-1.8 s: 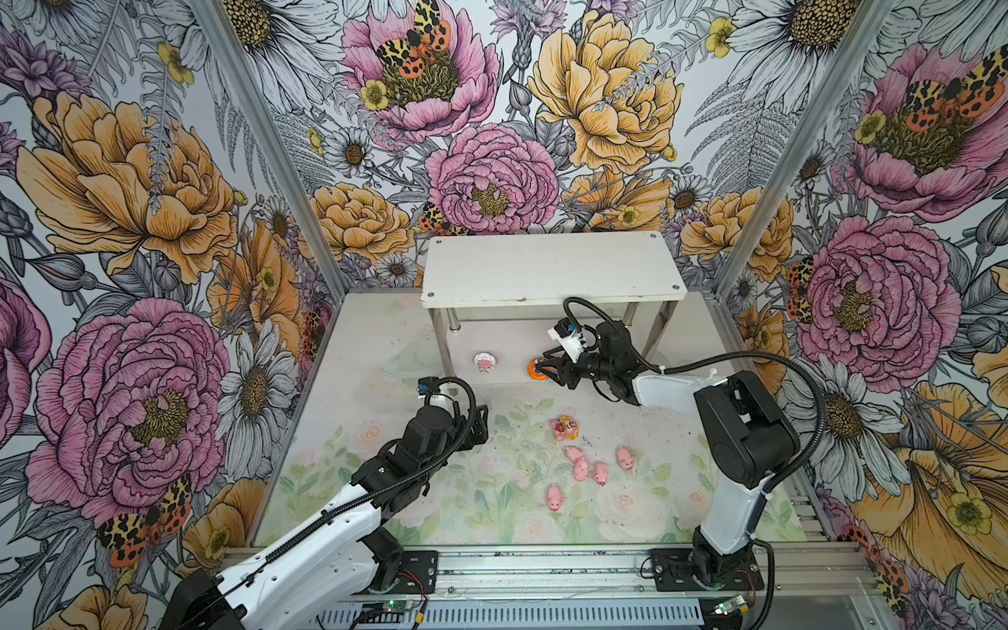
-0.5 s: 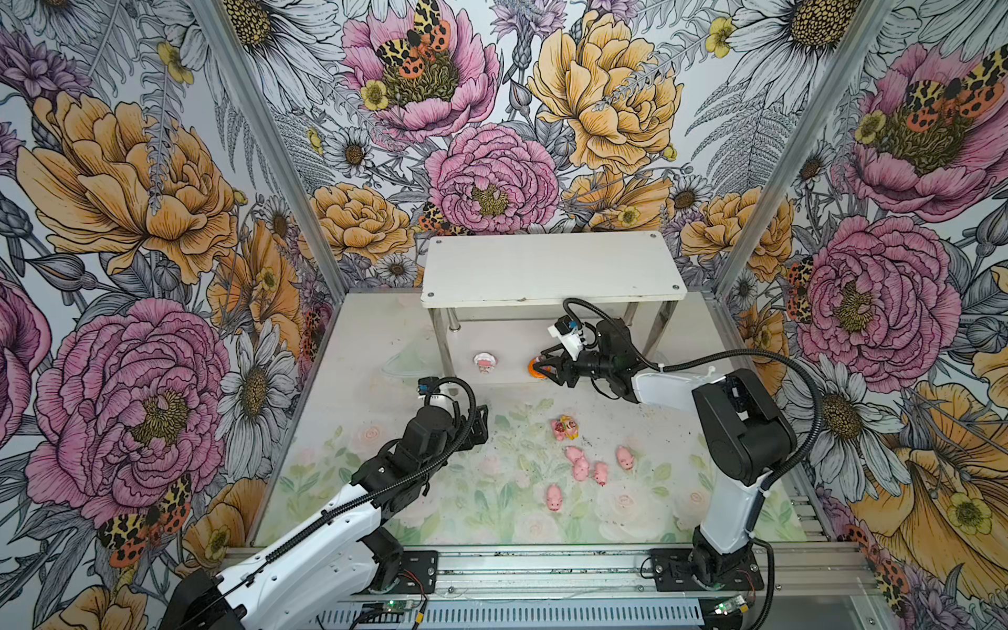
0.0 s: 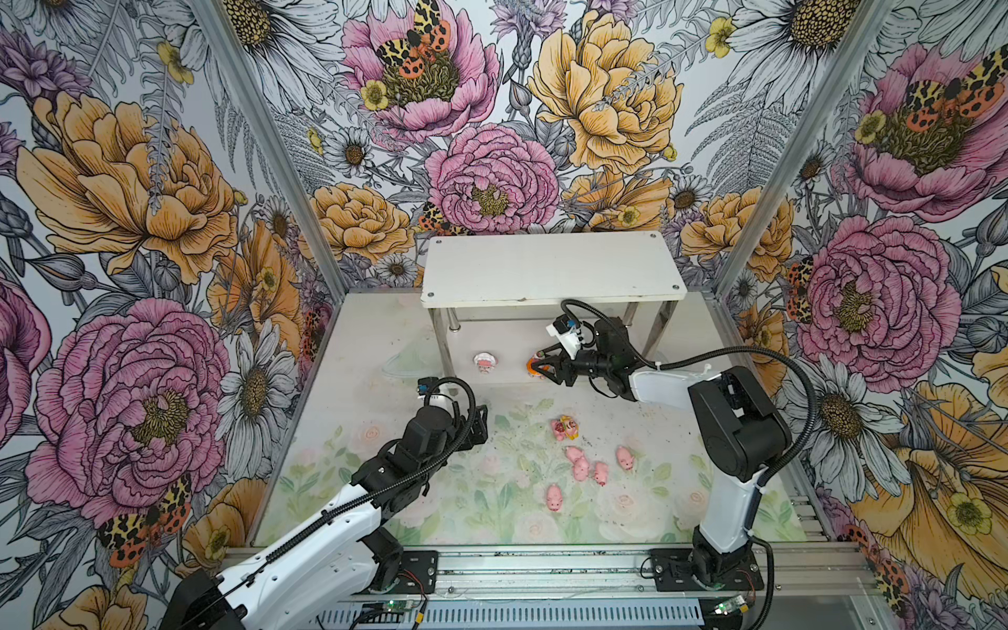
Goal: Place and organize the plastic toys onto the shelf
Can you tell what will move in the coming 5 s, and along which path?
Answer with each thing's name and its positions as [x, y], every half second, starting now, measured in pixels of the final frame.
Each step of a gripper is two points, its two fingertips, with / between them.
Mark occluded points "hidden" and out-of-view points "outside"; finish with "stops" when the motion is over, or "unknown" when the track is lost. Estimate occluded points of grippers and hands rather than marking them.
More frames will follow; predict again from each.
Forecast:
robot's left gripper: [447, 414]/[485, 409] [447, 415]/[485, 409] [447, 415]/[485, 409] [447, 415]/[485, 409] [447, 415]/[485, 409] [446, 417]/[484, 411] [444, 415]/[482, 410] [439, 417]/[475, 411] [454, 430]/[489, 429] [472, 451]/[506, 455] [475, 445]/[511, 449]
robot's right gripper: [532, 364]/[540, 353] [532, 362]/[539, 352] [531, 362]/[537, 352] [531, 362]/[537, 352] [530, 360]/[537, 349] [537, 355]/[545, 344] [553, 373]/[559, 366] [560, 386]/[560, 385] [568, 417]/[576, 413] [580, 448]/[594, 444] [554, 429]/[578, 427]

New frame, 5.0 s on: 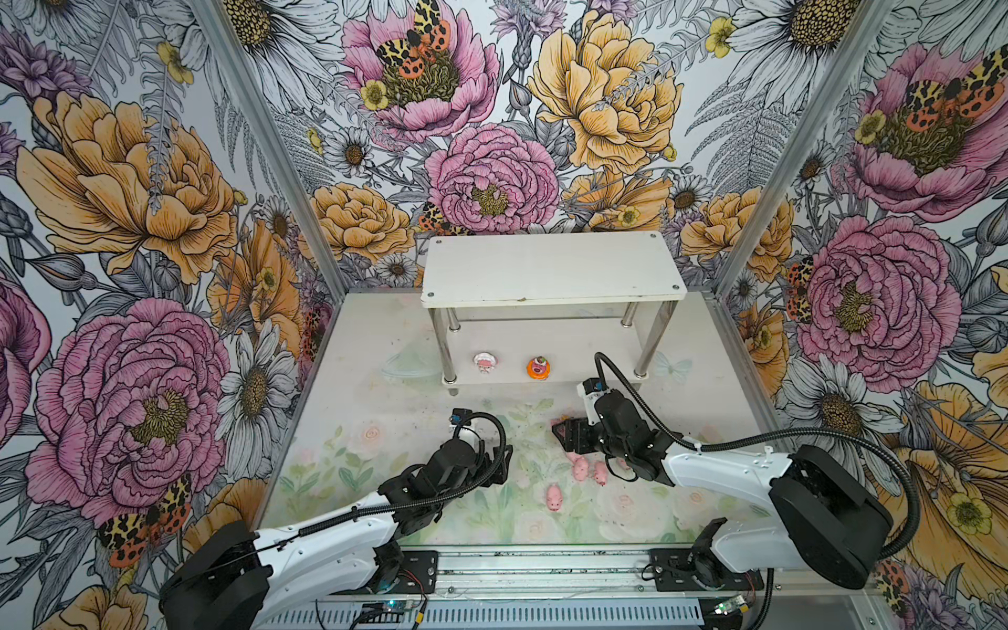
yellow and pink flower toy: [562, 428] [534, 439] [537, 438] [535, 437] hidden hidden [547, 436] [548, 436] hidden hidden [545, 433]
robot's left gripper: [475, 445]/[511, 449] [476, 449]/[513, 452] [487, 444]/[524, 449] [508, 443]/[544, 448] [521, 433]/[552, 437] [523, 432]/[538, 433] [529, 430]/[536, 430] [525, 429]/[537, 430] [507, 425]/[524, 424] [464, 432]/[485, 428] [475, 434]/[509, 430]
robot's right gripper: [554, 429]/[578, 427] [521, 440]/[538, 435] [550, 424]/[569, 418] [575, 430]/[595, 427] [573, 442]/[590, 440] [570, 438]/[586, 437] [553, 448]/[568, 448] [556, 438]/[570, 439] [541, 418]/[541, 418] [503, 470]/[503, 469] [558, 443]/[559, 443]

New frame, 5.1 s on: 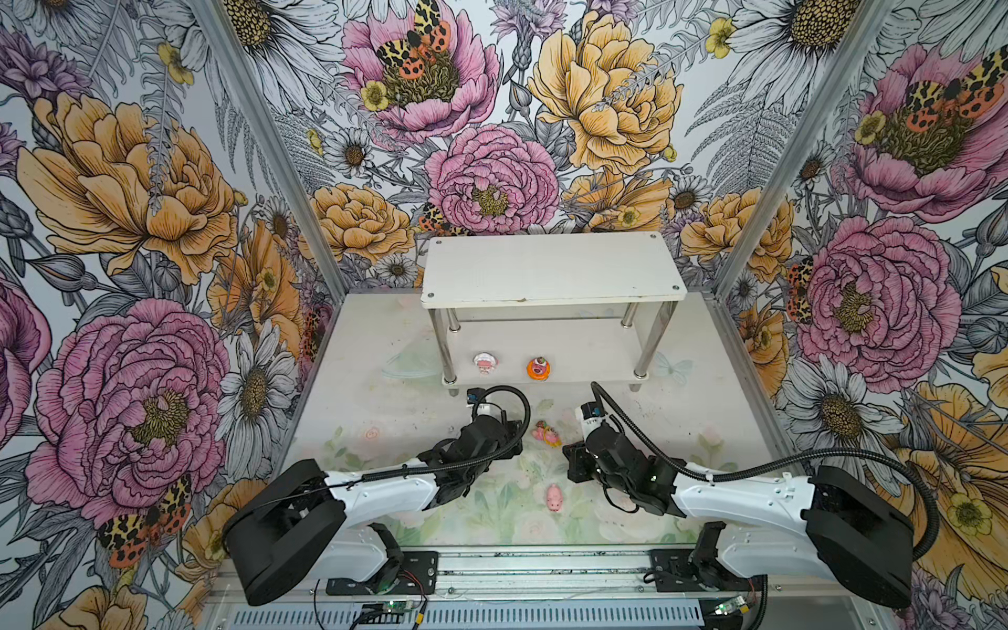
yellow and pink flower toy: [545, 433] [548, 435] [554, 435] [554, 435] [553, 432] [559, 427] [561, 423] [561, 421] [561, 419] [559, 411] [581, 389]
robot's left gripper: [491, 427]/[521, 424] [521, 418]/[547, 418] [524, 421]/[552, 421] [534, 424]/[548, 424] [536, 429]/[543, 429] [541, 431]/[548, 432] [534, 421]/[542, 423] [536, 425]/[544, 427] [530, 422]/[546, 426] [508, 416]/[534, 420] [480, 425]/[505, 426]
robot's right gripper: [563, 450]/[564, 450] [553, 463]/[554, 463] [557, 440]/[557, 440] [553, 434]/[554, 434] [562, 436]/[562, 436] [554, 424]/[568, 429] [550, 420]/[563, 429] [545, 417]/[552, 424] [541, 417]/[546, 421] [554, 407]/[562, 404] [585, 397]/[594, 389]

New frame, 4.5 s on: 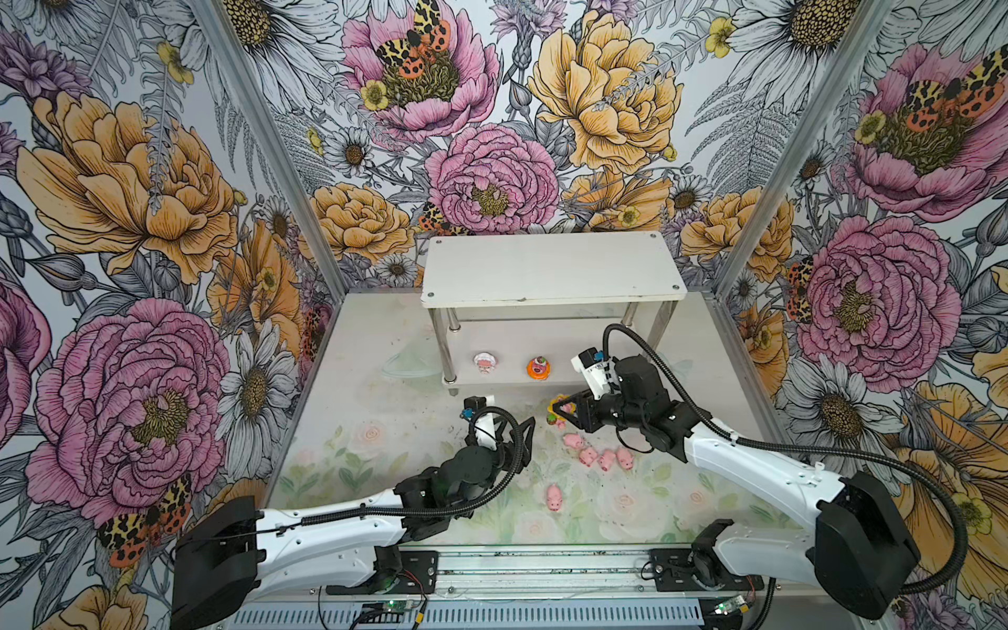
yellow and pink flower toy: [559, 411] [581, 389] [599, 372] [602, 370] [602, 367] stops
robot's left gripper: [508, 416]/[534, 420] [480, 425]/[505, 426] stops
robot's right gripper: [554, 407]/[562, 404] [585, 397]/[594, 389] [593, 370]/[603, 364] [597, 369]/[606, 363] [597, 365]/[606, 359] [592, 365]/[608, 357] [597, 359]/[615, 350] [605, 381]/[606, 381] [601, 386]/[601, 386] [604, 380]/[605, 380] [610, 372]/[610, 372]

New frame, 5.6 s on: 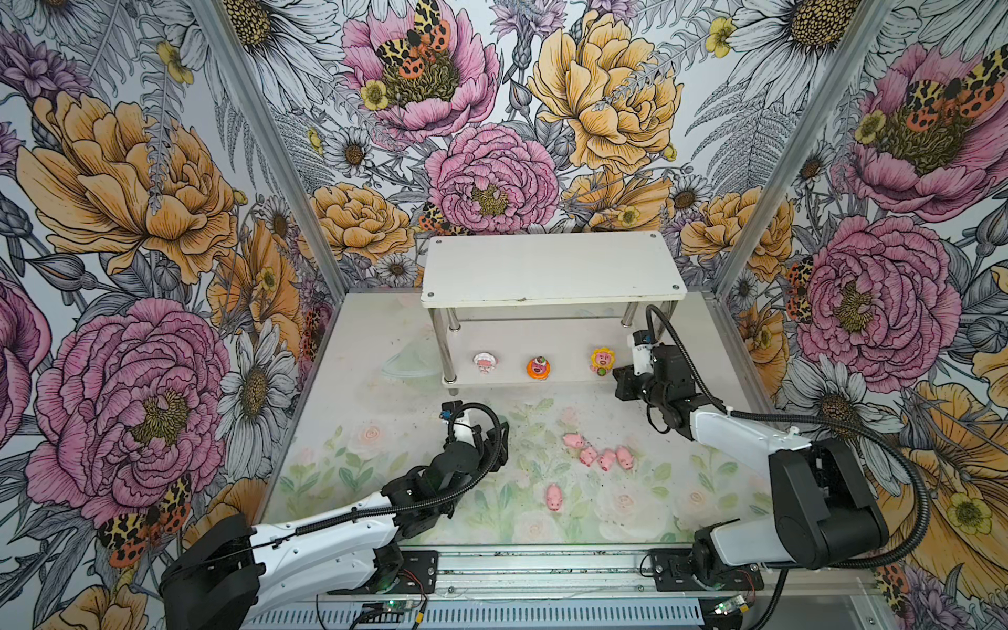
robot's left gripper: [481, 427]/[507, 425] [472, 423]/[498, 421] [463, 429]/[490, 426] [459, 427]/[487, 424] [460, 427]/[487, 423] [462, 427]/[489, 423] [499, 404]/[537, 405] [541, 365]/[579, 367] [535, 365]/[573, 365] [542, 358]/[571, 357] [541, 368]/[559, 367]
robot's right gripper: [614, 372]/[615, 372] [608, 389]/[608, 389] [555, 397]/[555, 397] [543, 384]/[544, 384] [543, 380]/[543, 380] [551, 380]/[551, 380] [569, 378]/[582, 376] [589, 384]/[606, 381] [589, 387]/[606, 384] stops

